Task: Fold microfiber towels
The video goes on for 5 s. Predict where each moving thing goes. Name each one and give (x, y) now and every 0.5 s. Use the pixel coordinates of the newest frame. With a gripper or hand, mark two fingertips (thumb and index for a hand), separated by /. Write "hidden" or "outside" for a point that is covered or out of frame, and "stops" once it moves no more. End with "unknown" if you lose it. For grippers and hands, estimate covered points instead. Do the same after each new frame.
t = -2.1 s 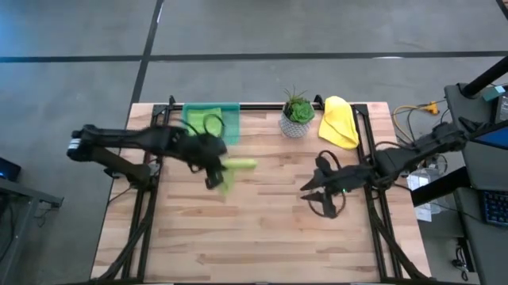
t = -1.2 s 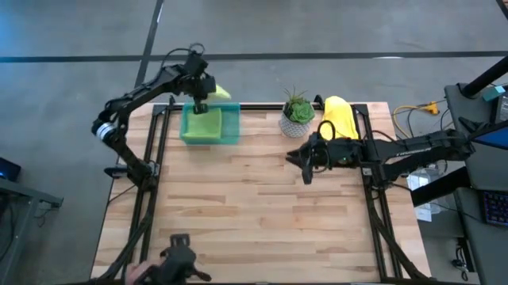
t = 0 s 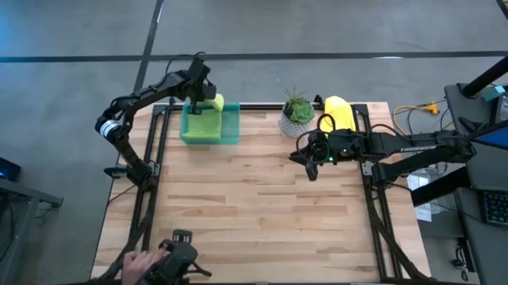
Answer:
light green microfiber towel: (210, 105) (209, 111) (207, 118) (207, 119) (207, 120) (206, 121) stops
hand on the left: (160, 264)/(164, 250) (153, 273)/(156, 264) (147, 282)/(149, 278) (148, 283)/(151, 278) (151, 283)/(154, 275) (152, 283)/(156, 273) outside (150, 283)/(151, 276) outside outside outside
robot's left gripper: (202, 93)/(202, 93) (198, 115)/(198, 115) (201, 125)/(201, 125) (198, 133)/(198, 133) (198, 121)/(197, 128) (197, 106)/(199, 115) (198, 124)/(199, 126) (199, 106)/(199, 106) (208, 107)/(208, 107) (199, 106)/(199, 106) (189, 132)/(189, 133)

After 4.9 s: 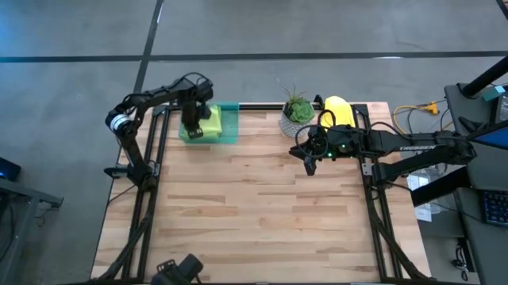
yellow microfiber towel: (338, 123) (338, 123) (338, 123) (338, 123) (338, 123) (338, 123) (338, 123) (331, 134) (320, 158) (302, 180) (302, 177)
robot's left gripper: (191, 130)/(191, 130) (190, 120)/(190, 120) (212, 98)/(212, 98) (226, 98)/(226, 98) (233, 106)/(233, 106) (233, 107)/(234, 107) (234, 107)/(234, 108) (249, 107)/(249, 107) (285, 130)/(284, 134) (301, 151)/(297, 158) (300, 154)/(297, 162)
robot's right gripper: (289, 151)/(290, 149) (291, 146)/(292, 144) (320, 122)/(325, 121) (325, 110)/(333, 112) (324, 108)/(330, 113) (324, 109)/(328, 113) (329, 102)/(329, 102) (336, 97)/(336, 97) (332, 134)/(332, 134) (313, 163)/(313, 163) (308, 159)/(308, 159)

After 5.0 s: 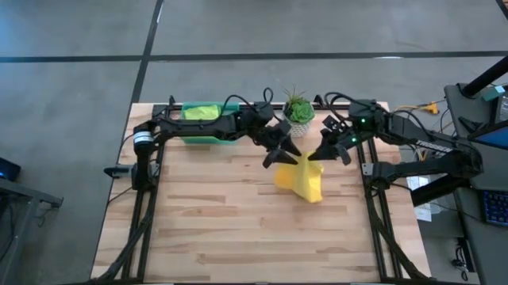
yellow microfiber towel: (302, 177) (303, 174) (304, 181) (304, 182) (304, 182) (296, 192) (285, 208) (273, 225) (274, 213) (276, 201) (278, 197)
robot's left gripper: (300, 154)/(297, 162) (298, 141)/(299, 149) (291, 150)/(291, 158) (276, 161)/(278, 168) (274, 166)/(274, 169) (251, 158)/(251, 158) (233, 167)/(233, 167) (225, 208)/(225, 208) (232, 180)/(232, 180) (237, 165)/(237, 165) (240, 166)/(240, 166)
robot's right gripper: (308, 159)/(308, 159) (308, 159)/(308, 159) (309, 162)/(309, 162) (309, 162)/(309, 162) (309, 162)/(309, 162) (311, 155)/(311, 155) (315, 165)/(315, 165) (330, 207)/(330, 207) (321, 186)/(321, 186) (321, 169)/(321, 169) (320, 167)/(320, 167)

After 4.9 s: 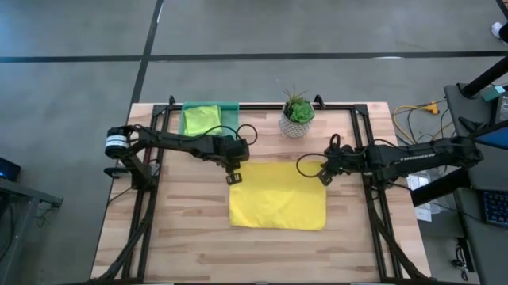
yellow microfiber towel: (278, 196) (277, 204) (278, 207) stops
robot's left gripper: (239, 163)/(239, 163) (237, 185)/(237, 185) (235, 199)/(235, 199) (236, 211)/(236, 211) (237, 216)/(237, 216) (236, 219)/(236, 219) (232, 218)/(232, 222) (234, 215)/(234, 221) (275, 194)/(274, 199) (308, 206)/(308, 206) (303, 206)/(303, 206)
robot's right gripper: (321, 166)/(321, 166) (320, 181)/(320, 181) (321, 197)/(321, 197) (323, 207)/(323, 207) (322, 213)/(322, 213) (321, 219)/(321, 219) (324, 227)/(324, 223) (326, 229)/(325, 223) (325, 221)/(325, 217) (333, 188)/(331, 185) (334, 187)/(332, 183)

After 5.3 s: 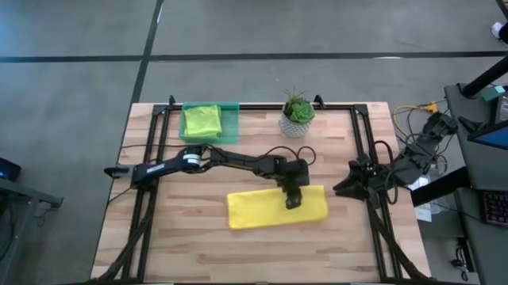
yellow microfiber towel: (277, 207) (261, 197) (249, 189) (250, 192) (255, 203) (259, 206) stops
robot's left gripper: (299, 196)/(299, 196) (271, 173)/(271, 173) (260, 166)/(260, 166) (240, 217)/(240, 217) (256, 232)/(256, 232) (259, 237)/(259, 237) (252, 221)/(252, 221) (208, 231)/(208, 231) (218, 239)/(212, 244) (236, 238)/(225, 246) (237, 245)/(232, 249)
robot's right gripper: (335, 193)/(333, 189) (337, 198)/(335, 194) (333, 198)/(332, 193) (327, 199)/(327, 194) (325, 202)/(324, 197) (324, 203)/(324, 198) (322, 198)/(322, 194) (308, 207)/(308, 203) (293, 233)/(294, 230) stops

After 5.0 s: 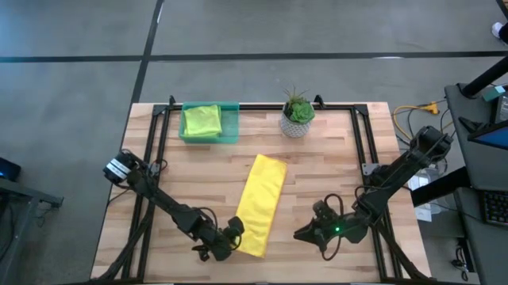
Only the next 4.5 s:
robot's left gripper: (237, 245)/(232, 249) (234, 246)/(234, 246) (235, 245)/(235, 245) (241, 240)/(241, 240) (247, 235)/(247, 235) (249, 229)/(249, 229) (248, 228)/(248, 228) (248, 228)/(248, 228) (248, 228)/(248, 228) (249, 223)/(244, 228)
robot's right gripper: (294, 236)/(295, 233) (294, 236)/(295, 233) (292, 237)/(292, 232) (284, 247)/(284, 235) (266, 252)/(267, 237) (262, 250)/(265, 236) (260, 258)/(263, 243) (258, 253)/(260, 241) (260, 248)/(260, 248) (263, 248)/(263, 248)

